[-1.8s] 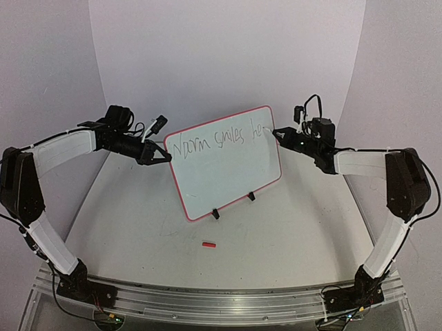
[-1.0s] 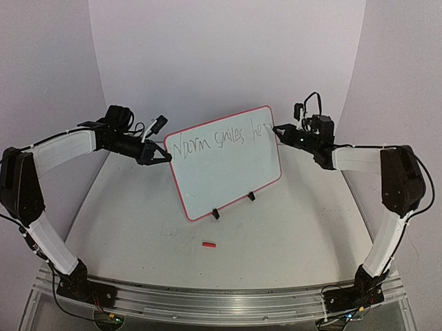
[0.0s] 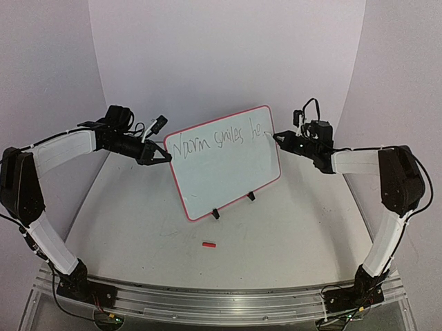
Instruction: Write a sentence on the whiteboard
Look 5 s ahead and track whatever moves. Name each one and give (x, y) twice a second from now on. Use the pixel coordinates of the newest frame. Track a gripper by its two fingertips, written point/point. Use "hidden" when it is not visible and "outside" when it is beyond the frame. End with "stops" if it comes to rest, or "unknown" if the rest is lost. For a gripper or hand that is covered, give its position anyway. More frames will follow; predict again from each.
white marker: (275, 137) (276, 137) (276, 137) (277, 136) (279, 125) (277, 123) (277, 132) (280, 137) (283, 132) (252, 155) (222, 178)
right gripper: (273, 137)/(274, 134) (274, 137)/(275, 135) (274, 138)/(276, 135) (275, 137)/(277, 134) (277, 126)/(278, 123) (275, 123)/(276, 120) (275, 133)/(276, 130) (278, 138)/(280, 135) (280, 133)/(282, 130) (250, 156)/(251, 153) (220, 179)/(220, 176)

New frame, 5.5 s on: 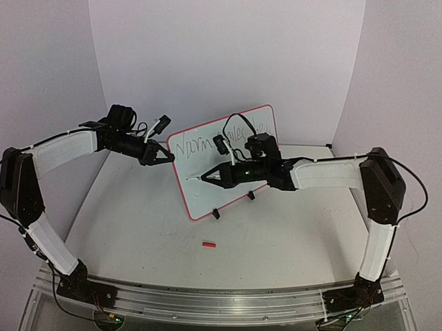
white marker: (203, 178) (201, 178) (203, 185) (205, 194) (204, 192) (207, 192) (209, 190) (212, 188) stops
right gripper: (200, 179)/(202, 177) (199, 179)/(200, 177) (200, 187)/(201, 183) (202, 196)/(203, 193) (202, 193)/(202, 190) (204, 194)/(204, 190) (207, 192)/(207, 188) (210, 189)/(210, 186) stops

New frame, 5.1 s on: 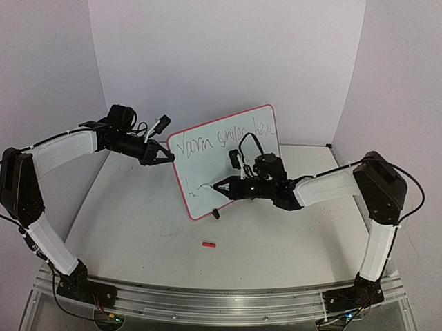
white marker: (215, 187) (213, 186) (213, 188) (216, 192) (222, 183) (222, 181) (220, 182) (222, 189) (222, 183) (224, 181) (227, 179)
right gripper: (213, 188)/(213, 185) (210, 187)/(211, 184) (210, 189)/(211, 185) (213, 194)/(214, 191) (219, 185)/(220, 181) (220, 182)/(221, 179) (217, 182)/(219, 179) (220, 190)/(221, 187) (220, 184)/(220, 181) (221, 182)/(222, 179) (225, 180)/(225, 177)

